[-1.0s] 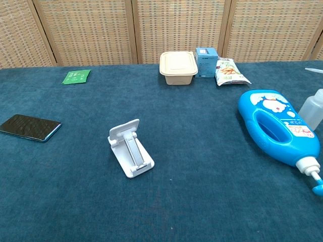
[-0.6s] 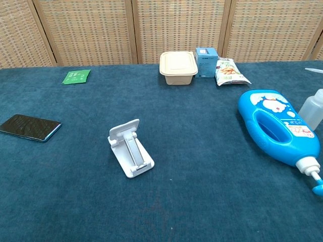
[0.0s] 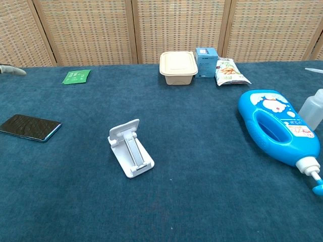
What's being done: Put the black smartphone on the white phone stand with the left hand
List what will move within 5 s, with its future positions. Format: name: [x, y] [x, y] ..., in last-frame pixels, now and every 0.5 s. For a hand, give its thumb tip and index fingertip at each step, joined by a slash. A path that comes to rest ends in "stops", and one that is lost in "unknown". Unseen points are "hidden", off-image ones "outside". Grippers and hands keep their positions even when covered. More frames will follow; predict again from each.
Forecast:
black smartphone with teal back: [30, 128] [30, 128] [30, 128] [29, 128] [28, 124] [42, 110] [78, 93] [110, 90] [120, 106] [132, 110] [129, 114]
five-fingered robot hand: [0, 103]/[26, 74] [30, 138]/[61, 105] [36, 143]/[65, 112] [35, 143]/[61, 119] [37, 138]/[58, 115] [50, 125]/[71, 97] [79, 107]/[105, 73] [105, 100]/[133, 69] [110, 110]/[144, 83] [127, 113]/[158, 87] [125, 116]/[153, 90]

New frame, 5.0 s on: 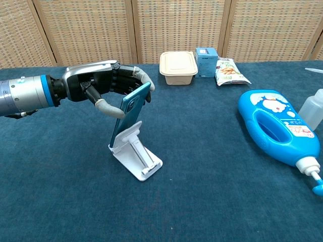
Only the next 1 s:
black smartphone with teal back: [129, 114] [127, 119] [129, 122]
five-fingered robot hand: [125, 116]/[153, 90] [120, 120]/[153, 86] [116, 89]/[146, 27]

